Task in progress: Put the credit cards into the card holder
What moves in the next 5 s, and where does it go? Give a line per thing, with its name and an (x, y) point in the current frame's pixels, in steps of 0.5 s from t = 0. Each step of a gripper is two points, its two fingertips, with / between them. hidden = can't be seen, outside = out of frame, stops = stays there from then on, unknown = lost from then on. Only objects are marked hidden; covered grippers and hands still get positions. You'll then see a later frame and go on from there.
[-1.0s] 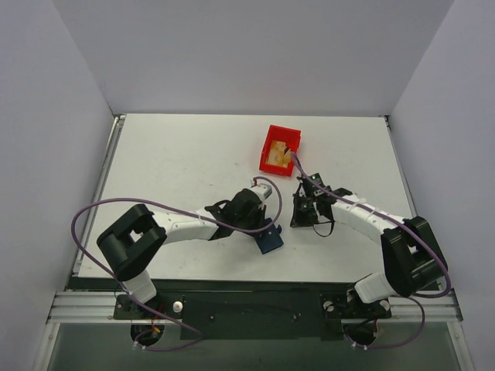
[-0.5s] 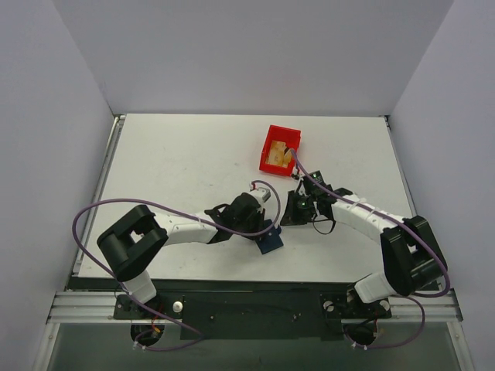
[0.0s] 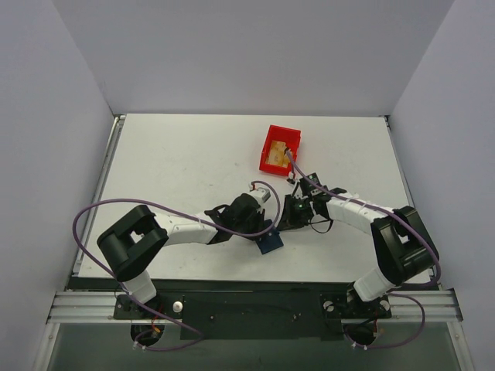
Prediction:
robot's right gripper: (277, 228)/(277, 228) (273, 230)/(273, 230) (271, 232)/(272, 232) (270, 234)/(271, 234) (269, 233)/(270, 233) (269, 233)/(270, 233) (269, 233)/(270, 233) (269, 233)/(269, 233) (269, 233)/(269, 234) (269, 234)/(270, 234) (271, 221)/(274, 221)

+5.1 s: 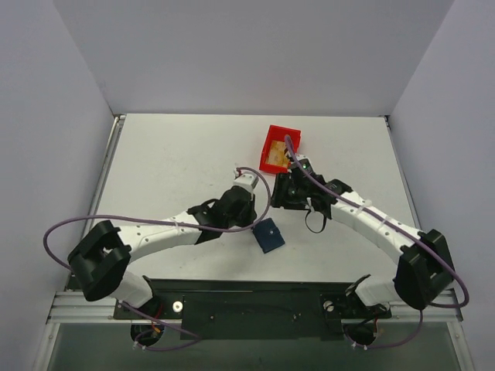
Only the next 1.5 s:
robot's left gripper: (255, 215)/(255, 215) (207, 195)/(224, 195) (199, 190)/(220, 191) (196, 192)/(216, 192)
robot's right gripper: (271, 203)/(280, 204) (288, 197)/(310, 197) (288, 199)/(313, 199) (291, 198)/(317, 198)

